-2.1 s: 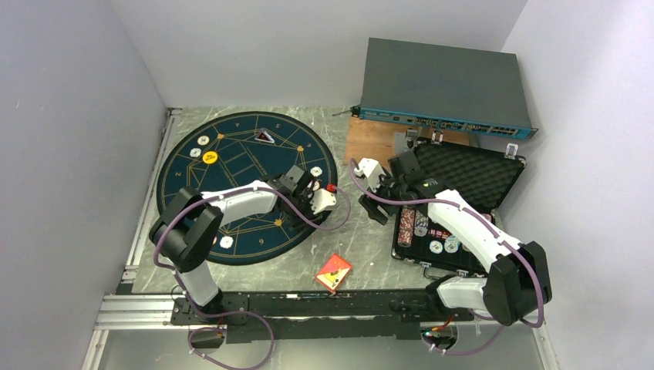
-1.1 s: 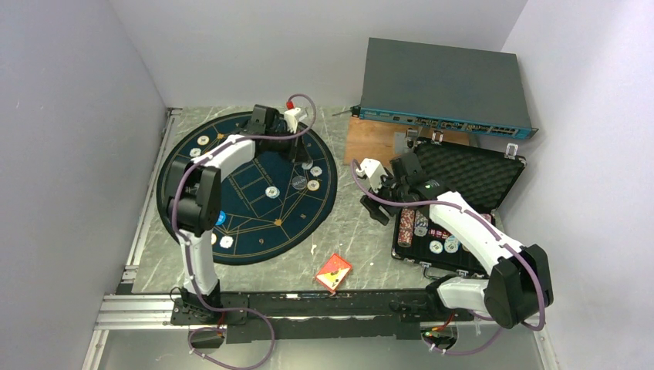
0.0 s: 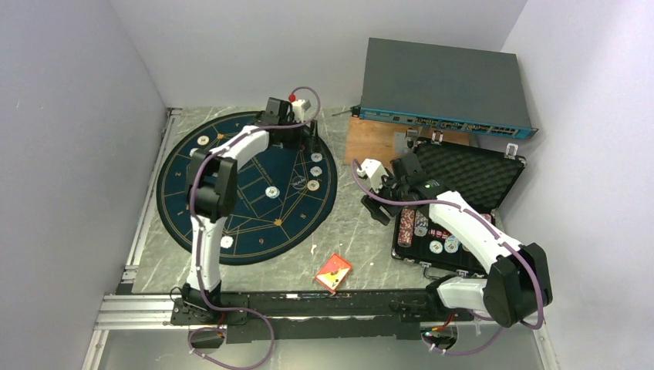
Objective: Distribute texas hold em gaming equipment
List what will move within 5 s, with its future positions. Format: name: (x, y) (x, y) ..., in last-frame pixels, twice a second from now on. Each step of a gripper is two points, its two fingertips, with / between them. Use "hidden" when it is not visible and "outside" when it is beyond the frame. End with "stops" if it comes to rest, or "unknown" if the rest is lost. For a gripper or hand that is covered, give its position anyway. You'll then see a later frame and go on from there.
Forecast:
green and white poker chip: (272, 191) (272, 191) hidden hidden hidden (267, 204) hidden hidden hidden (242, 242) (241, 242)
green and white poker chip: (272, 192) (272, 192) hidden hidden hidden (267, 206) (267, 206) (267, 204) (268, 203) hidden (268, 203)
robot's left gripper: (302, 148)/(321, 151) (268, 164)/(285, 181) (261, 192)/(275, 206) (268, 187)/(277, 196) (268, 184)/(275, 191) (259, 195)/(271, 208) (259, 196)/(271, 209) (260, 202)/(266, 209) (245, 209)/(251, 216) (237, 240)/(242, 248) (240, 204)/(254, 222)

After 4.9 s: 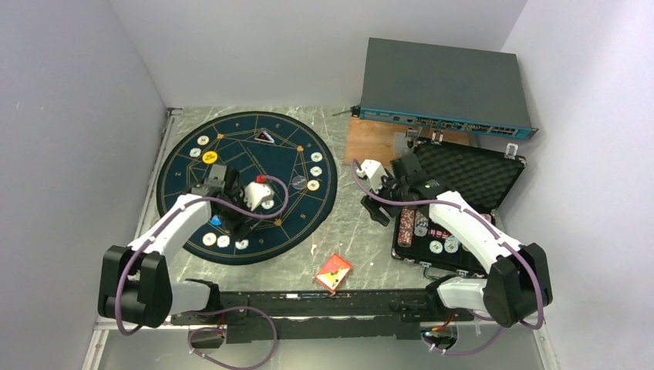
green and white poker chip: (268, 203) hidden hidden (236, 187) (202, 167) (186, 151) hidden hidden hidden hidden hidden
robot's left gripper: (235, 218)/(248, 237) (258, 193)/(271, 209) (262, 196)/(269, 204) (245, 188)/(253, 194) (196, 161)/(205, 164) (186, 148)/(195, 150) (181, 148)/(190, 150) (176, 150)/(195, 154) (181, 148)/(206, 156) (199, 176)/(222, 182) (215, 180)/(236, 188)
robot's right gripper: (372, 217)/(384, 199) (372, 218)/(384, 200) (372, 218)/(384, 200) (372, 218)/(384, 200) (372, 218)/(384, 200) (372, 220)/(384, 202) (372, 221)/(383, 204) (371, 223)/(382, 204) (351, 256)/(341, 227) (347, 282)/(327, 258) (345, 282)/(331, 263)

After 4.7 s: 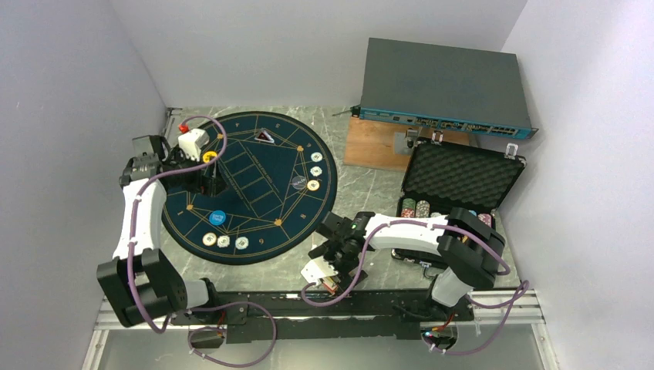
red playing card box: (334, 274) (335, 256) (336, 238) (335, 226) (333, 217) (333, 213) stops
robot's left gripper: (205, 178)/(228, 185) (232, 186)/(247, 191) (296, 224)/(299, 222) (316, 225)/(316, 217) (320, 217)/(320, 213) (330, 219)/(330, 216) (331, 213)/(331, 212) (332, 212)/(331, 211) (333, 215)/(332, 214) (338, 220)/(337, 217) (340, 221)/(339, 216)
robot's right gripper: (349, 285)/(329, 261) (343, 274)/(333, 256) (341, 242)/(340, 223) (340, 236)/(342, 217) (339, 227)/(341, 207) (336, 225)/(338, 204) (347, 206)/(359, 179) (342, 213)/(354, 203) (342, 209)/(344, 209) stops

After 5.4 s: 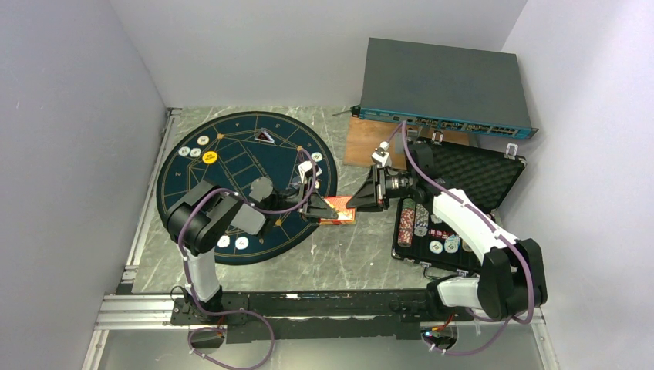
red playing card box: (336, 211) (338, 213) (338, 214) (340, 212) (340, 214) (339, 215) (340, 221) (341, 219) (345, 219) (350, 214) (358, 211)
robot's left gripper: (340, 221)/(339, 216) (340, 221)/(339, 216) (340, 221)/(339, 217) (340, 221)/(339, 217) (340, 221)/(339, 219) (338, 221)/(337, 220) (338, 226)/(338, 224) (333, 220)/(334, 216) (323, 212)/(323, 210) (316, 198)/(318, 197) (271, 170)/(289, 180)
robot's right gripper: (346, 205)/(348, 208) (346, 206)/(349, 210) (347, 207)/(350, 211) (352, 208)/(353, 209) (353, 209)/(354, 211) (351, 214)/(364, 193) (343, 238)/(345, 207) (344, 232)/(346, 209) (350, 234)/(353, 211) (350, 229)/(353, 206) (364, 227)/(367, 203)

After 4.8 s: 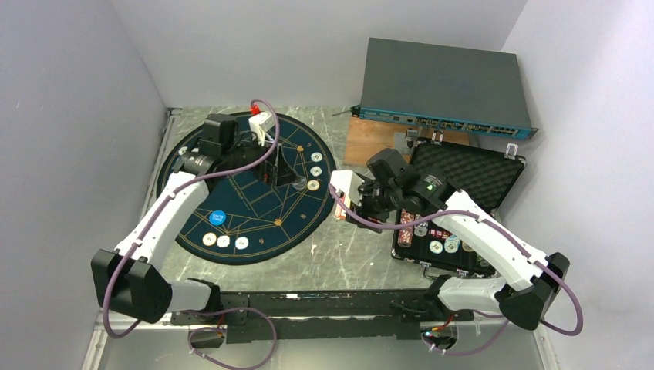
red playing card box: (355, 208) (367, 217) (362, 212) (345, 208) (338, 208) stops
robot's left gripper: (284, 167)/(299, 177) (266, 185)/(282, 197) (255, 176)/(273, 196) (307, 210)/(312, 214) (320, 203)/(320, 201) (331, 211)/(331, 208) (331, 207)/(330, 206) (333, 208)/(332, 207) stops
robot's right gripper: (359, 225)/(362, 201) (373, 232)/(377, 209) (368, 227)/(371, 203) (349, 217)/(353, 193) (339, 223)/(342, 200) (341, 223)/(345, 200) (350, 227)/(356, 194) (350, 220)/(354, 198) (348, 224)/(350, 201) (352, 225)/(355, 202) (351, 222)/(355, 198)

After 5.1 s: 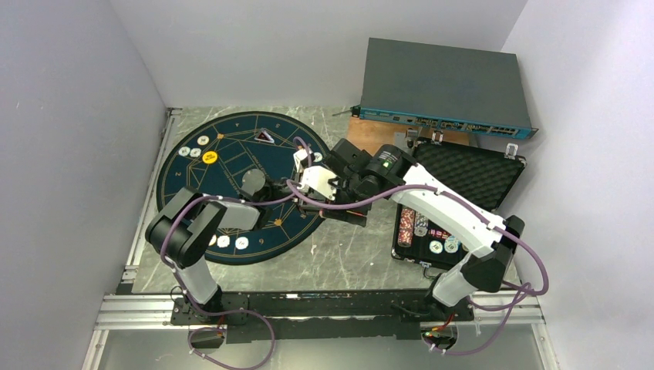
robot's left gripper: (337, 209)/(336, 208) (337, 210)/(336, 208) (335, 210)/(335, 208) (327, 209)/(326, 208) (317, 210)/(318, 208) (328, 211)/(329, 211) (319, 209)/(322, 210) (325, 209)/(326, 209) (319, 206)/(321, 208) (328, 211)/(328, 211) (321, 209)/(322, 210)
robot's right gripper: (352, 221)/(356, 198) (347, 222)/(353, 190) (344, 225)/(348, 202) (346, 227)/(349, 204) (349, 233)/(352, 211) stops

